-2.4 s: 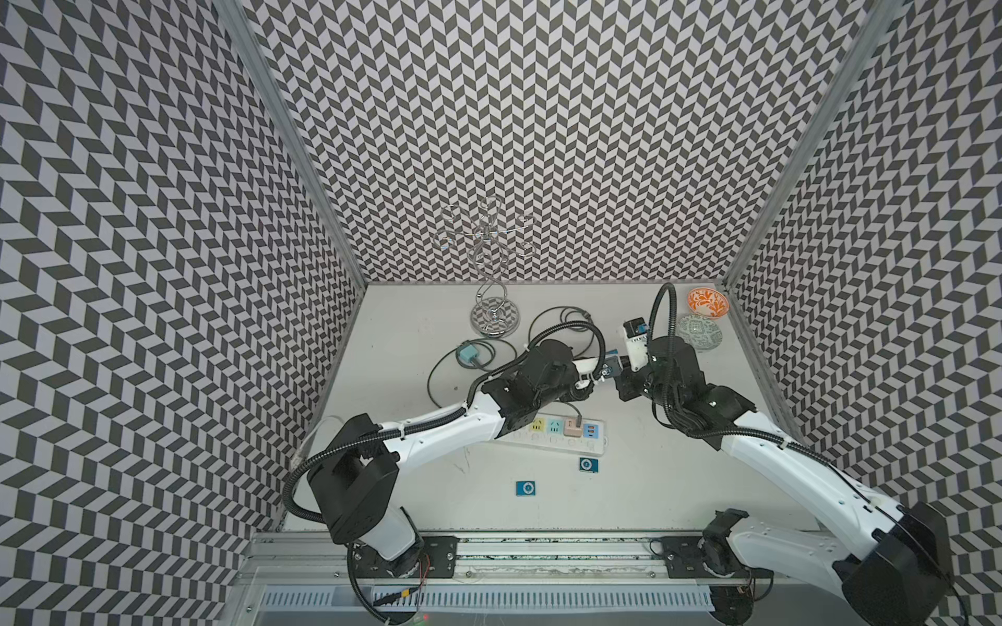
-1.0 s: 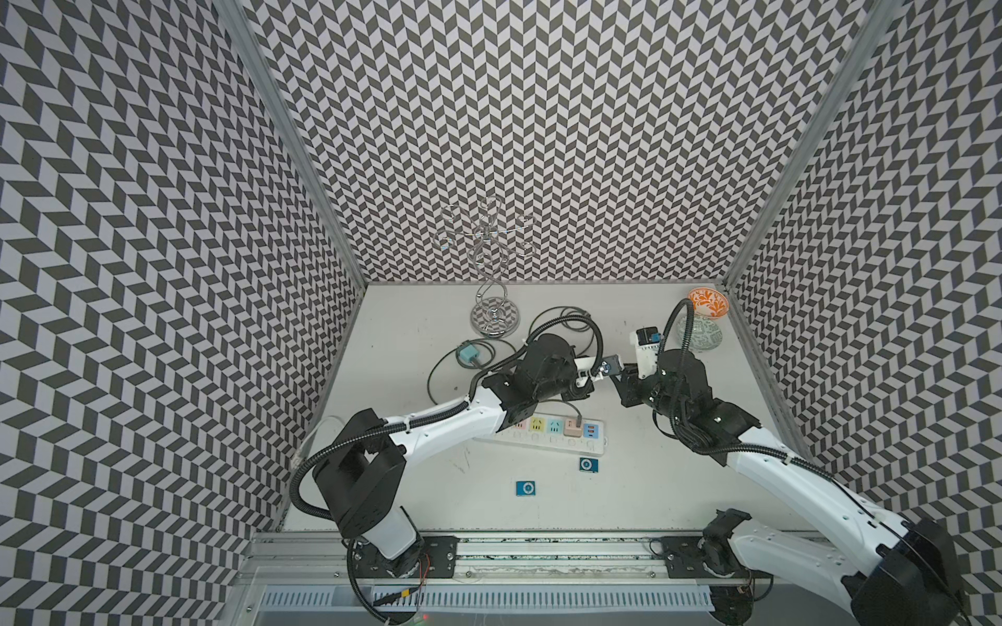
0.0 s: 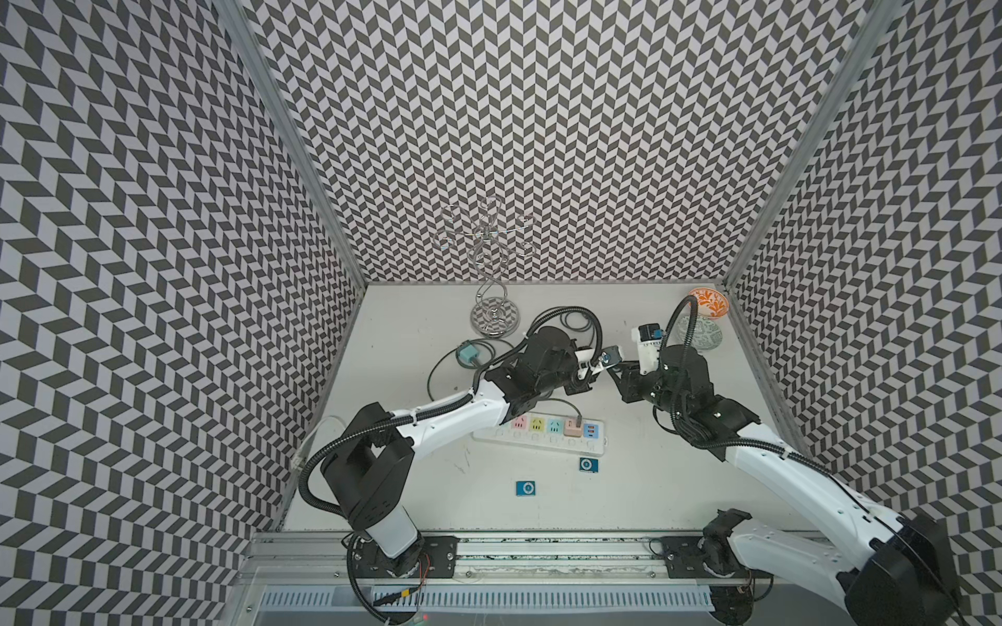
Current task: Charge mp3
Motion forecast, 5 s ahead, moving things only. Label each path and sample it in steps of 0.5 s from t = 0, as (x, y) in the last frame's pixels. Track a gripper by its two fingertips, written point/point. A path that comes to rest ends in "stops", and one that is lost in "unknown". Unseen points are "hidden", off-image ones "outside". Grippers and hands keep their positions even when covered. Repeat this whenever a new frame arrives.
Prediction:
blue mp3 player: (614, 365) (623, 363) hidden hidden hidden (637, 388) stops
pink charger plug: hidden hidden hidden (515, 372) (515, 372) (516, 372) (518, 372) (516, 366) (514, 329) (514, 308) (515, 310)
grey charging cable: (561, 326) (561, 326) (561, 326) (561, 326) (561, 326) (561, 326) (561, 326) (561, 326) (551, 320) (539, 314) (529, 311)
robot's left gripper: (598, 366)/(598, 369) (602, 355)/(604, 362) (592, 320)/(606, 347) (482, 322)/(509, 337) (489, 349)/(508, 363) (506, 352)/(519, 368) (510, 365)/(523, 381) (510, 364)/(519, 376) (506, 314)/(518, 327) (509, 285)/(523, 299) (505, 303)/(518, 316)
robot's right gripper: (604, 374)/(612, 371) (608, 367)/(616, 365) (625, 366)/(633, 366) (632, 390)/(640, 391) (624, 385)/(647, 387) (625, 342)/(652, 344) (622, 346)/(649, 347) (619, 347)/(642, 347) (606, 339)/(626, 339) (576, 304)/(588, 297) (526, 328)/(536, 321)

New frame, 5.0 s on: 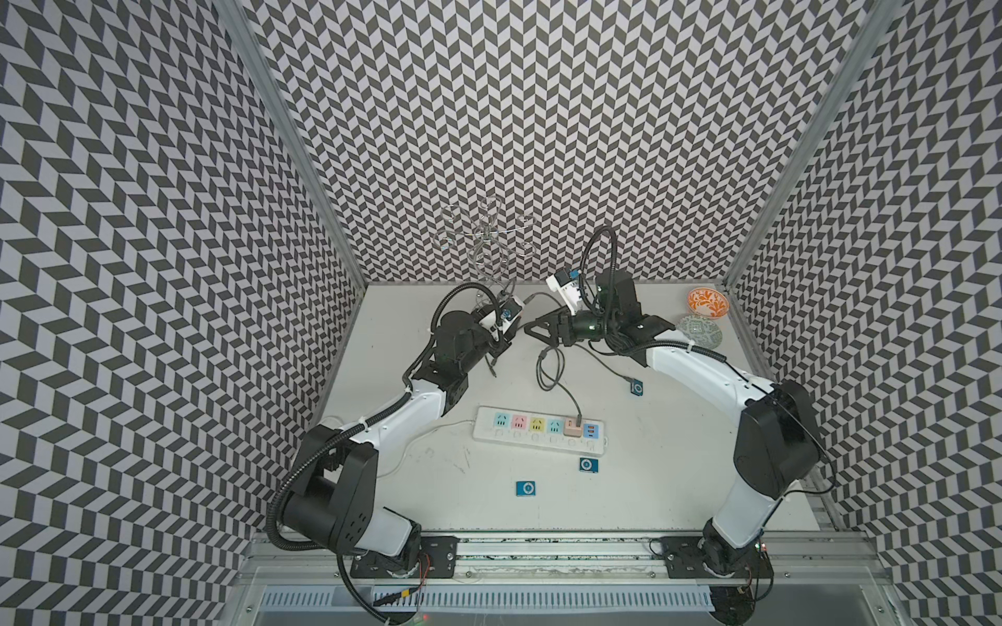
pink charger plug: (515, 310) (516, 318) (514, 322) (513, 322) (512, 321) (531, 296) (518, 365) (531, 401) (538, 418) stops
grey charging cable: (529, 311) (517, 313) (509, 313) (505, 316) (503, 322) (503, 327) (499, 332) (504, 338) (508, 343) stops
robot's left gripper: (505, 303)/(518, 316) (506, 311)/(519, 325) (506, 314)/(518, 328) (497, 318)/(509, 331) (479, 313)/(502, 330) (451, 306)/(477, 318) stops
robot's right gripper: (526, 328)/(536, 321) (519, 329)/(526, 324) (511, 325)/(515, 323) (504, 327)/(506, 326) (514, 323)/(518, 322) (530, 301)/(534, 297) (520, 371)/(523, 363) (534, 415)/(536, 407) (540, 424)/(543, 416) stops

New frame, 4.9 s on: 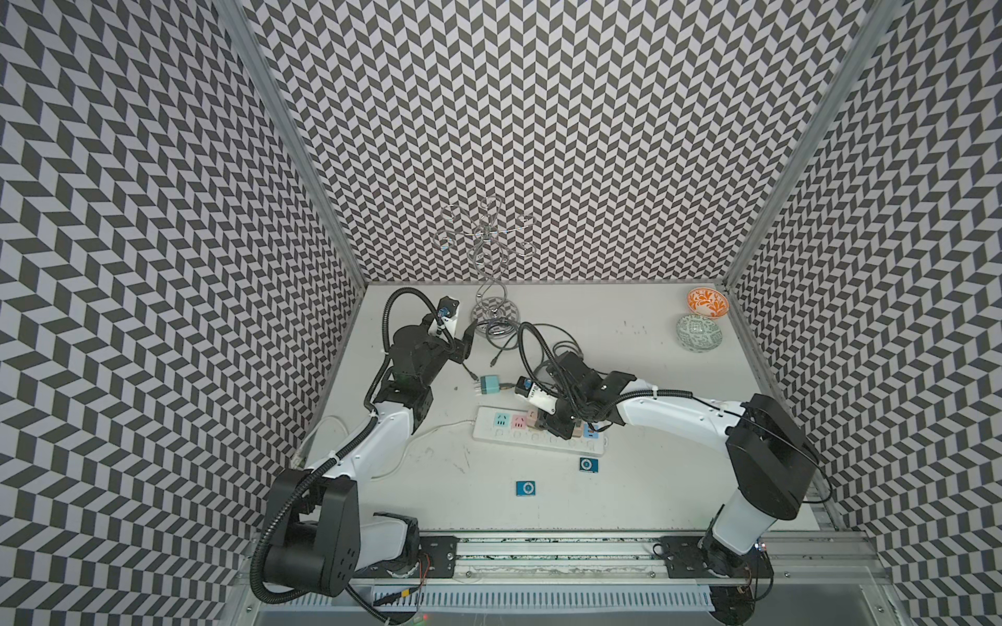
grey charging cable: (509, 344) (509, 344) (509, 344) (509, 343) (510, 341) (532, 345) (553, 350) stops
robot's left gripper: (450, 310)/(475, 321) (451, 310)/(476, 321) (452, 310)/(477, 322) (453, 310)/(478, 322) (466, 313)/(489, 327) (493, 321)/(514, 337) (529, 324)/(546, 339) (523, 339)/(540, 353) (517, 359)/(535, 364) (528, 377)/(544, 376) (540, 382)/(551, 381)
robot's right gripper: (536, 425)/(539, 417) (536, 427)/(538, 419) (533, 423)/(535, 415) (534, 427)/(539, 415) (536, 409)/(544, 391) (548, 401)/(557, 384) (600, 330)/(617, 324) (575, 346)/(589, 343) stops

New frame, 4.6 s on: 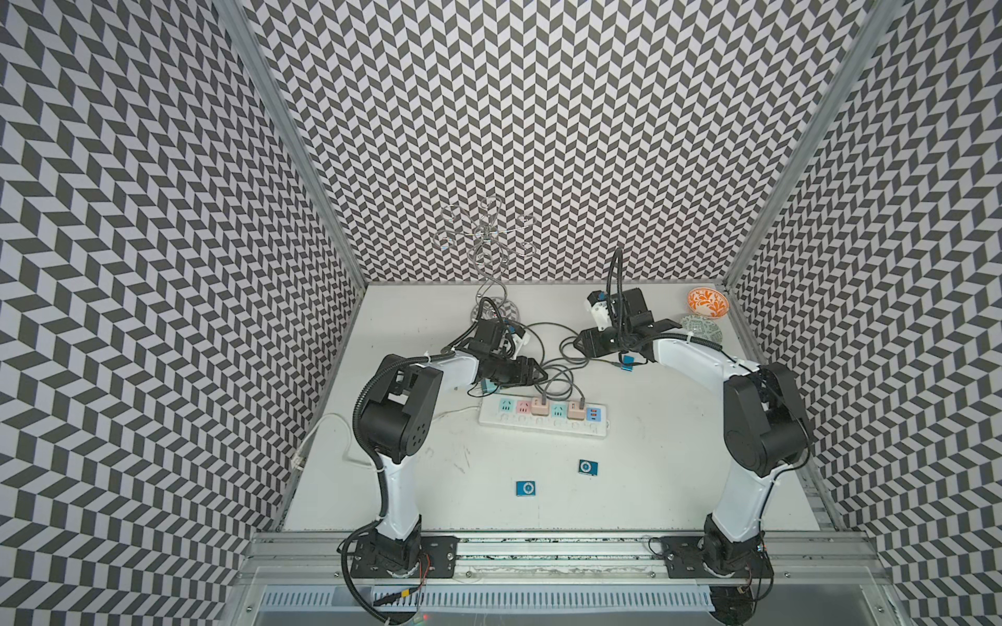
grey charging cable: (557, 351) (557, 351) (558, 351) (562, 350) (565, 346) (568, 346) (565, 350) (564, 351) (564, 350) (565, 340) (567, 325)
dark grey looped cable: (567, 377) (572, 377) (575, 375) (578, 369) (582, 359) (584, 357) (578, 369) stops
robot's left gripper: (532, 379)/(548, 378) (541, 383)/(549, 382) (547, 367)/(548, 367) (552, 365)/(553, 365) (556, 337)/(557, 338) (568, 332)/(569, 333) (550, 357)/(551, 358) (547, 362)/(548, 363) (548, 361)/(549, 362) (550, 355)/(556, 358) (543, 328)/(560, 335)
robot's right gripper: (573, 344)/(588, 339) (572, 346)/(587, 341) (583, 337)/(599, 332) (593, 334)/(610, 330) (598, 333)/(615, 328) (606, 339)/(624, 335) (594, 345)/(609, 345) (588, 352)/(601, 352) (587, 349)/(591, 348) (592, 310)/(594, 310) (593, 292)/(595, 291)

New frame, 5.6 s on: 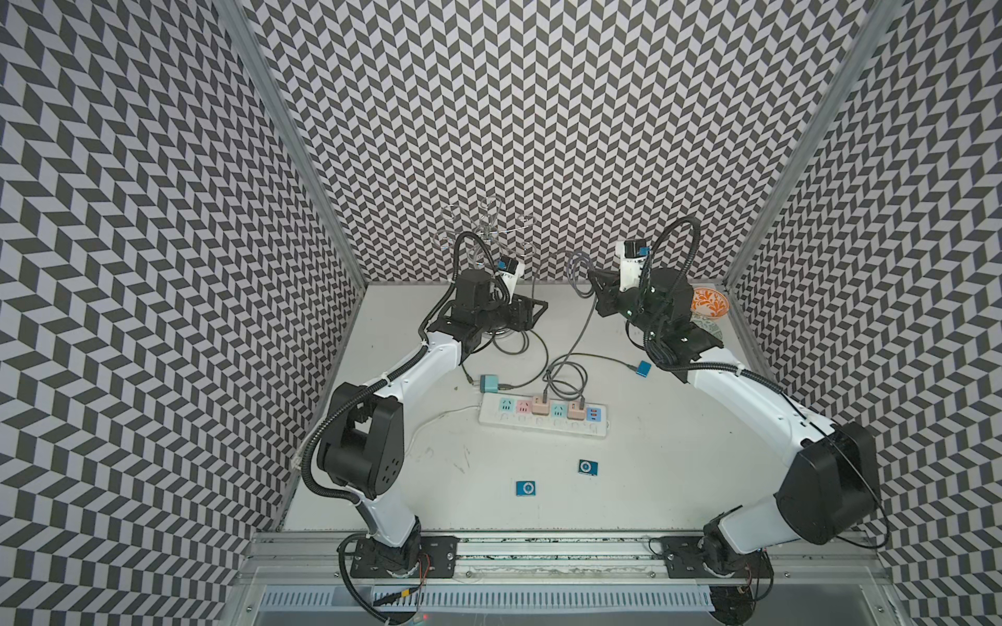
grey charging cable: (570, 307) (571, 309) (570, 311) (568, 313) (556, 319) (543, 326) (541, 330) (535, 337) stops
robot's left gripper: (526, 299)/(545, 304) (505, 325)/(526, 334) (510, 318)/(530, 331) (528, 328)/(529, 329) (529, 325)/(530, 326) (533, 327)/(534, 328) (535, 323)/(536, 324) stops
robot's right gripper: (592, 272)/(594, 271) (592, 275)/(594, 274) (590, 280)/(592, 279) (587, 282)/(589, 281) (602, 284)/(605, 282) (581, 300)/(595, 297) (588, 329)/(601, 322) (548, 361)/(562, 344) (543, 358)/(555, 341) (540, 366)/(551, 350) (533, 354)/(542, 343)

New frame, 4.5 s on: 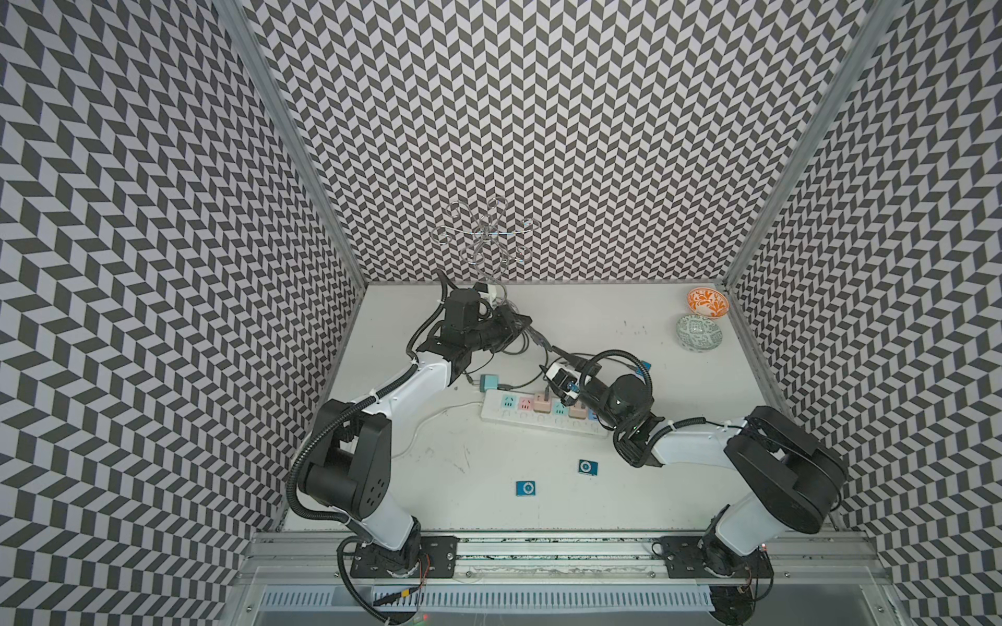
robot's left gripper: (530, 321)/(531, 320) (531, 319)/(532, 318) (533, 319)/(534, 318) (533, 317)/(541, 308) (524, 294)/(540, 290) (521, 286)/(539, 296) (527, 301)/(540, 322) (547, 317)/(552, 333) (552, 330)/(553, 335) (554, 332)/(555, 334) (549, 341)/(550, 343)
robot's right gripper: (540, 366)/(551, 350) (533, 354)/(542, 343) (535, 339)/(537, 337) (537, 338)/(538, 337) (545, 322)/(546, 320) (557, 309)/(558, 308) (566, 318)/(567, 317) (563, 333)/(563, 332) (561, 340)/(562, 339) (562, 347)/(566, 333) (581, 357)/(586, 339)

